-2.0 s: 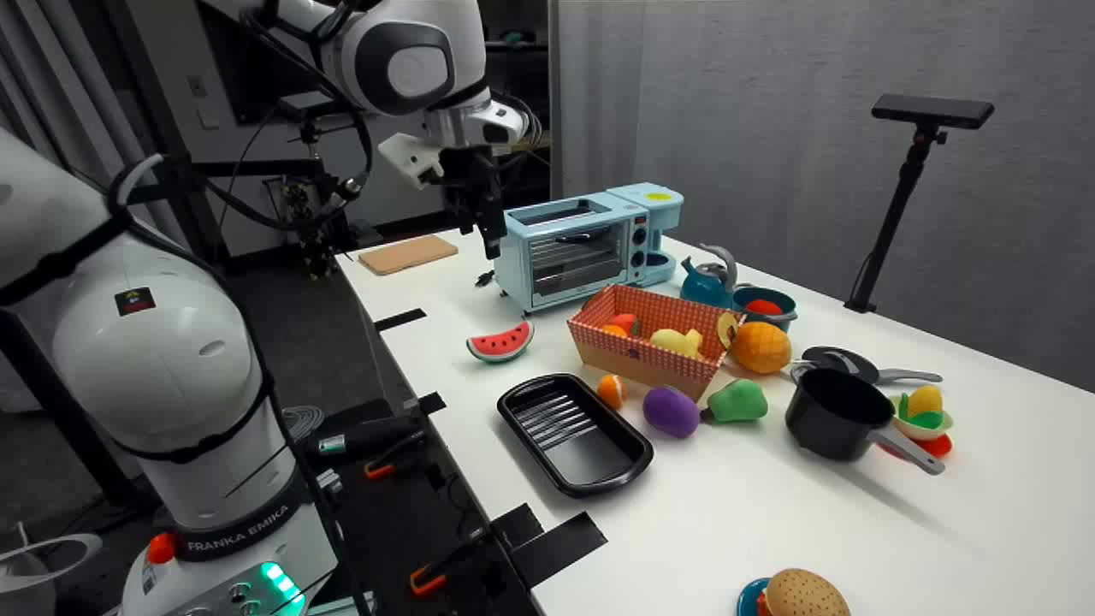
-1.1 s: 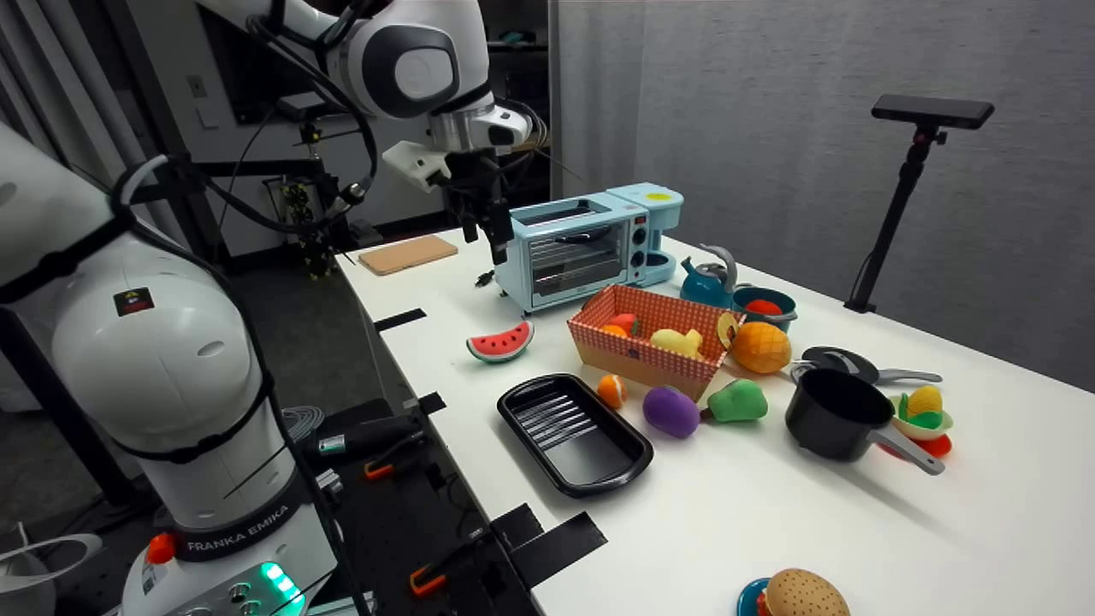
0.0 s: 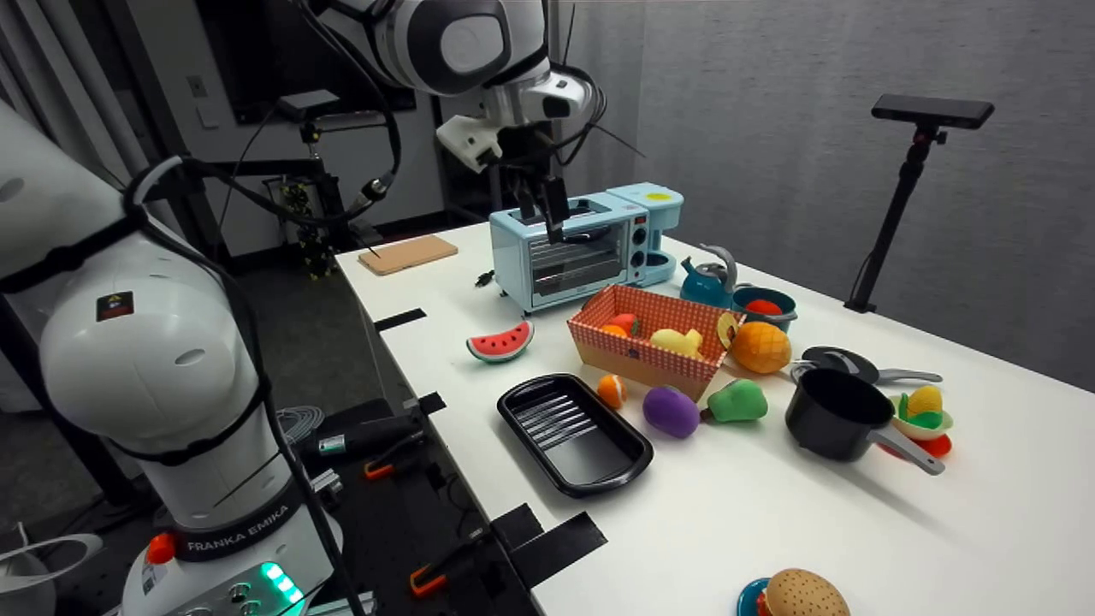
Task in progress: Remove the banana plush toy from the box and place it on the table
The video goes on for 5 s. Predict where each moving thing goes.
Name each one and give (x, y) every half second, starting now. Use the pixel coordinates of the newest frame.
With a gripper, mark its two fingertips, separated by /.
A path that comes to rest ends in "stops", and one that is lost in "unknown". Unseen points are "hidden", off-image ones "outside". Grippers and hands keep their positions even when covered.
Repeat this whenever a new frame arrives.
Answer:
gripper: (557, 240)/(531, 218) (603, 234)/(576, 212) (633, 242)/(604, 222) (650, 252)/(625, 230) (661, 257)/(639, 234) (676, 246)/(653, 225) (673, 258)/(655, 235) (680, 251)/(666, 228) (680, 242)/(668, 220) (678, 260)/(666, 237) (687, 290)/(677, 266)

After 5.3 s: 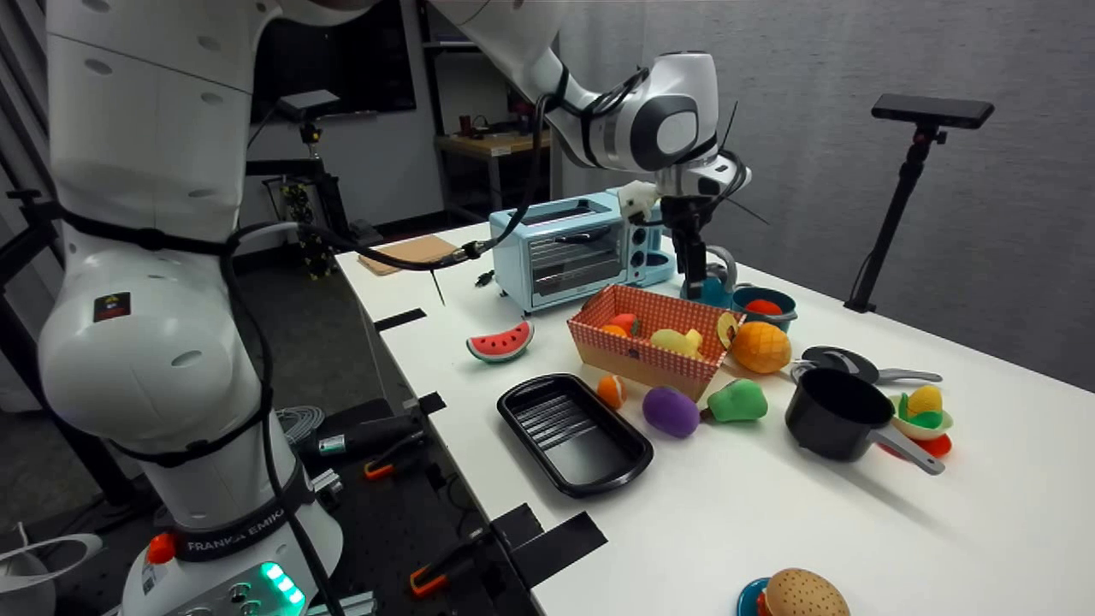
gripper: (695, 297)/(685, 273) (692, 297)/(682, 274) (677, 309)/(668, 286) (661, 324)/(652, 300) (678, 318)/(671, 291) (703, 325)/(699, 294) (703, 344)/(698, 314) (705, 357)/(700, 328) (700, 355)/(692, 329) stops

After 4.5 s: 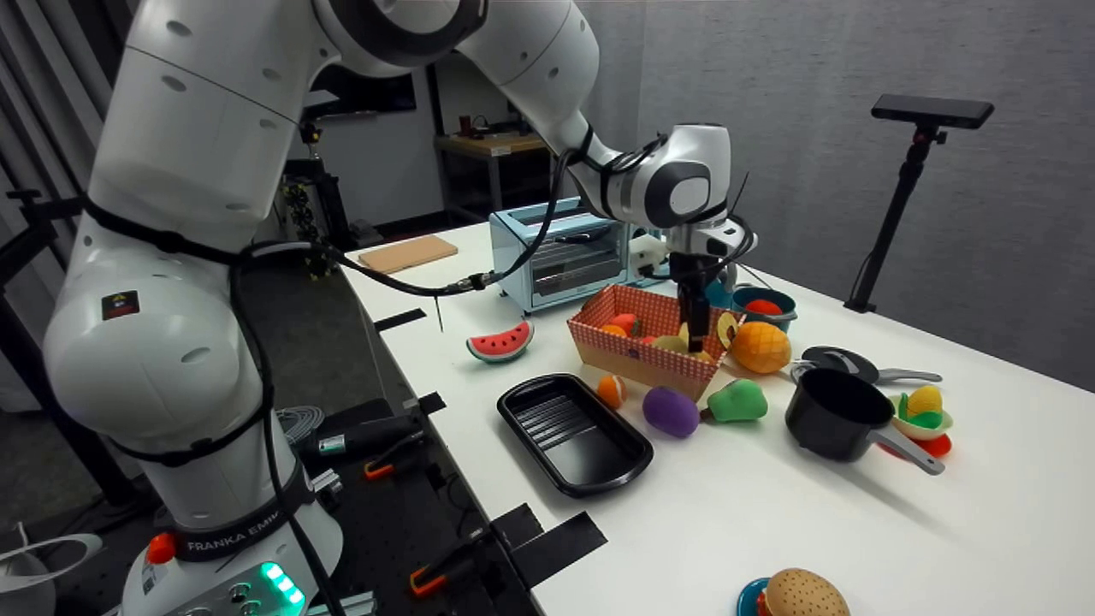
yellow banana plush toy: (679, 347) (682, 349) (685, 346) (687, 343) (691, 337) (701, 310) (708, 291) (717, 280) (728, 282) (731, 286) (718, 292)
gripper: (695, 350)/(686, 326) (698, 351)/(689, 327) (699, 351)/(694, 335) (700, 342)/(700, 341) (705, 328)/(705, 327) (713, 299)/(713, 298) (721, 273)/(720, 272) (734, 258)/(733, 257) (752, 258)/(752, 256) (753, 267)/(753, 266) (738, 273)/(737, 271)

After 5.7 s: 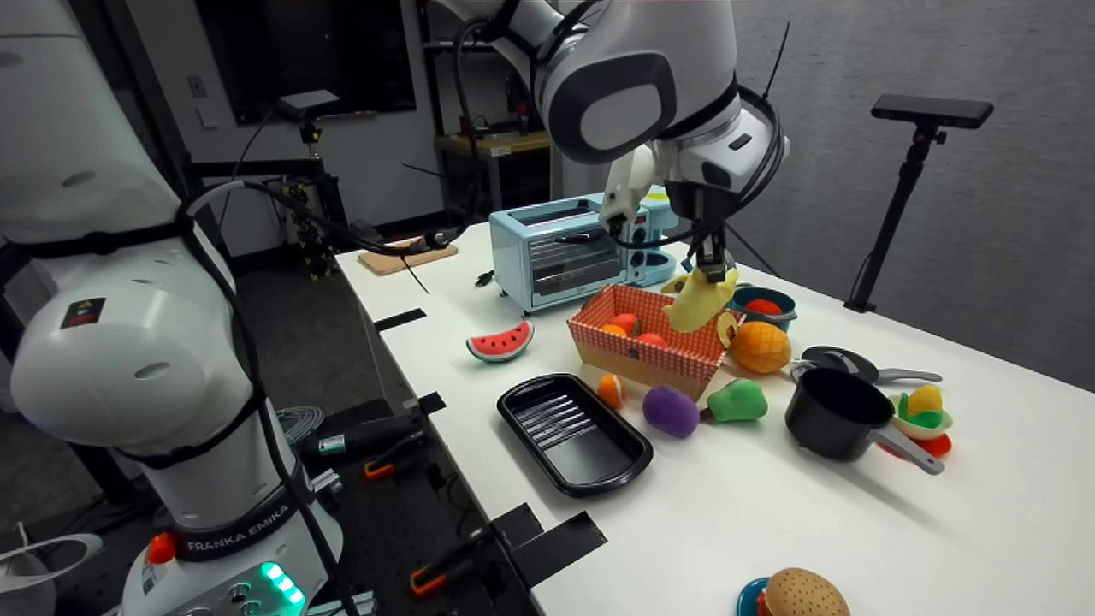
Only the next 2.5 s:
yellow banana plush toy: (700, 299) (685, 311) (671, 322) (672, 335) stops
gripper: (718, 280)/(717, 278) (703, 289)/(703, 287) (688, 300)/(688, 296) (683, 313)/(681, 282) stops

